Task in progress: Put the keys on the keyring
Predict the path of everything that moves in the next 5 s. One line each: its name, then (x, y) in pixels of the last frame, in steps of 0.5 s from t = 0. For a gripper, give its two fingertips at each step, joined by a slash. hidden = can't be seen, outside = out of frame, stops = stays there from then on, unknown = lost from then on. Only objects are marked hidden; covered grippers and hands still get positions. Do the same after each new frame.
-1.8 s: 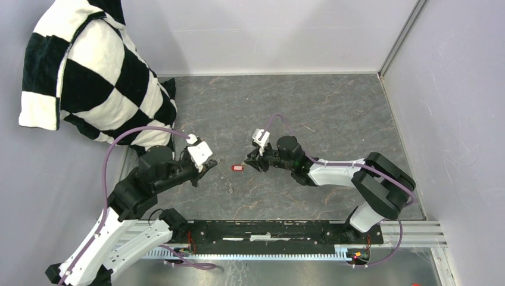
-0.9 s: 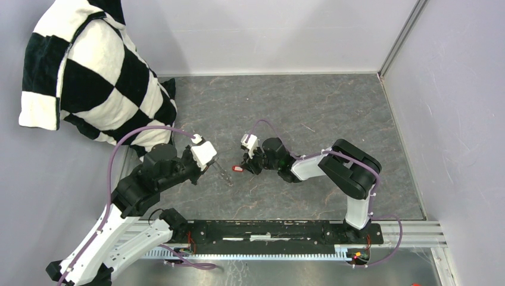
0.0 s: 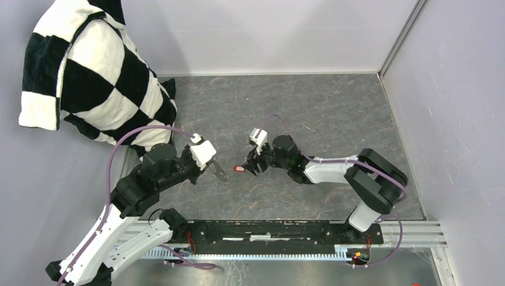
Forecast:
key with red tag: (240, 168) (240, 168) (240, 168) (240, 168) (241, 167) (238, 170) (235, 177) (234, 186) (230, 186) (225, 186) (220, 186)
robot's left gripper: (213, 160)/(213, 160) (214, 160)/(214, 160) (214, 160)/(214, 160) (214, 160)/(214, 160) (214, 160)/(214, 160) (215, 160)/(215, 160) (218, 162)/(218, 162) (220, 164)/(220, 164) (222, 167)/(222, 167) (222, 169)/(222, 169) (221, 171)/(221, 171)
robot's right gripper: (242, 165)/(249, 153) (249, 170)/(260, 157) (240, 165)/(246, 158) (243, 166)/(247, 162) (244, 164)/(244, 164) (244, 163)/(244, 163) (237, 177)/(237, 177) (238, 180)/(238, 180) (228, 176)/(228, 176) (224, 179)/(224, 179) (221, 178)/(221, 178)

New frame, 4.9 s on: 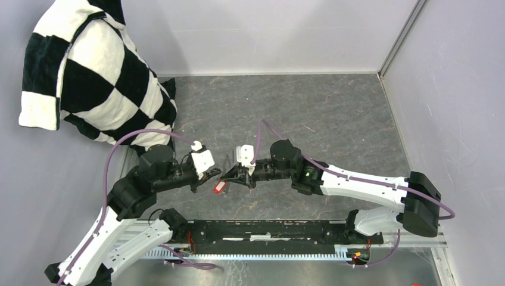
key with red tag: (220, 186) (220, 186) (219, 186) (222, 184) (225, 182) (227, 190) (228, 200) (228, 190) (245, 187) (258, 193) (258, 192)
flat metal keyring holder: (226, 174) (225, 179) (225, 179) (224, 182) (223, 185) (222, 185) (221, 183) (219, 179) (215, 172) (215, 168) (217, 175)
robot's left gripper: (221, 171)/(221, 171) (221, 173)/(221, 173) (220, 176)/(220, 176) (219, 176)/(219, 176) (218, 177)/(218, 177) (219, 179)/(219, 179) (220, 177)/(220, 177) (217, 169)/(217, 169) (210, 162)/(210, 162) stops
robot's right gripper: (221, 178)/(221, 178) (221, 177)/(221, 177) (219, 177)/(219, 177) (222, 174)/(222, 174) (225, 173)/(225, 173) (228, 182)/(228, 182) (226, 193)/(226, 193) (227, 180)/(227, 180) (250, 178)/(250, 178) (258, 188)/(259, 185) (253, 179)/(258, 169)

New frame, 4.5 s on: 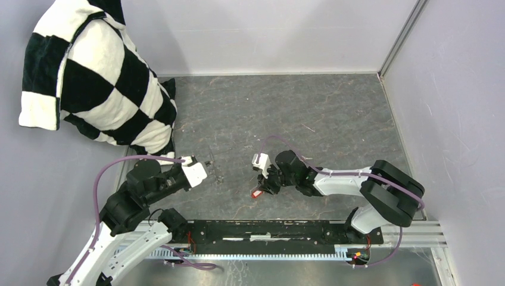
flat metal keyring holder: (215, 166) (217, 175) stops
robot's right gripper: (258, 188)/(259, 184) (254, 179)/(258, 169) (260, 189)/(265, 182) (259, 188)/(263, 183) (260, 186)/(260, 186) (260, 188)/(260, 188) (258, 185)/(258, 185) (257, 180)/(262, 173) (263, 193)/(275, 179) (258, 190)/(263, 184) (260, 187)/(261, 185)

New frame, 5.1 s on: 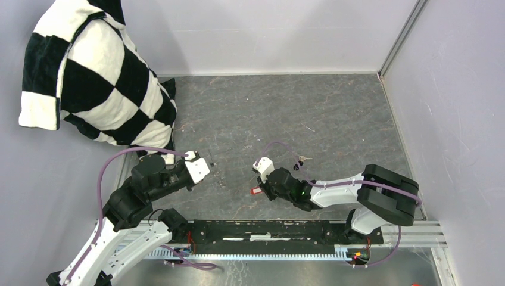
key with red tag: (257, 190) (253, 192) (235, 197) (231, 191) (226, 185) (222, 182) (219, 180) (217, 178) (220, 177) (223, 178) (223, 175)
robot's right gripper: (260, 186)/(261, 185) (256, 186)/(256, 186) (238, 191)/(238, 191) (230, 188)/(230, 188) (229, 179)/(229, 179) (226, 175)/(226, 175) (222, 172)/(222, 172) (222, 169)/(222, 169) stops

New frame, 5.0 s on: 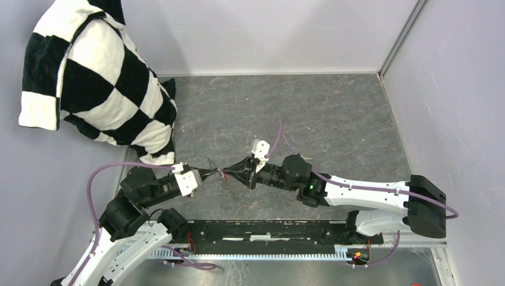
key with red tag: (223, 175) (228, 179) (226, 183) (231, 184) (233, 184) (231, 186) (233, 173) (234, 187) stops
flat metal keyring holder: (218, 171) (227, 188) (230, 193) (230, 188) (230, 183) (232, 187) (236, 173) (237, 187) (238, 189) stops
robot's left gripper: (218, 169)/(218, 169) (222, 174)/(222, 174) (224, 177)/(224, 177) (225, 180)/(225, 180) (227, 177)/(228, 184) (228, 182)/(228, 182) (227, 176)/(227, 176) (231, 181)/(231, 181) (232, 179)/(232, 179) stops
robot's right gripper: (224, 168)/(224, 168) (230, 179)/(233, 165) (228, 178)/(228, 173) (229, 177)/(229, 177) (229, 177)/(229, 177) (229, 181)/(229, 181) (238, 179)/(238, 174) (234, 175)/(233, 168) (232, 181)/(231, 175) (231, 177)/(231, 177) (232, 175)/(232, 175)

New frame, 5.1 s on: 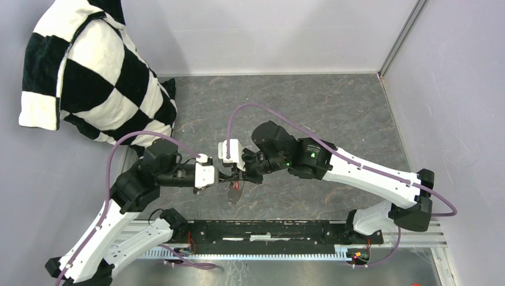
key with red tag: (236, 185) (236, 179) (238, 173) (241, 170) (240, 166) (240, 160) (239, 165) (239, 169) (240, 170) (242, 171) (244, 172)
flat metal keyring holder: (235, 190) (233, 184) (234, 178) (234, 180) (237, 172) (240, 173) (241, 173) (236, 175) (236, 176) (238, 177) (240, 179)
robot's left gripper: (231, 179)/(231, 179) (231, 176)/(231, 176) (235, 164)/(235, 164) (236, 163)/(236, 163) (235, 163)/(235, 163) (234, 161)/(234, 161) (234, 161)/(234, 161) (235, 164)/(235, 164) (235, 164)/(235, 164) (238, 163)/(238, 165) (238, 168)/(238, 168)
robot's right gripper: (232, 177)/(232, 177) (232, 176)/(232, 169) (241, 164)/(242, 152) (241, 164)/(241, 154) (240, 165)/(241, 157) (241, 163)/(241, 163) (246, 163)/(247, 154) (239, 162)/(238, 154) (237, 162)/(237, 162) (237, 163)/(237, 163) (239, 167)/(239, 167)

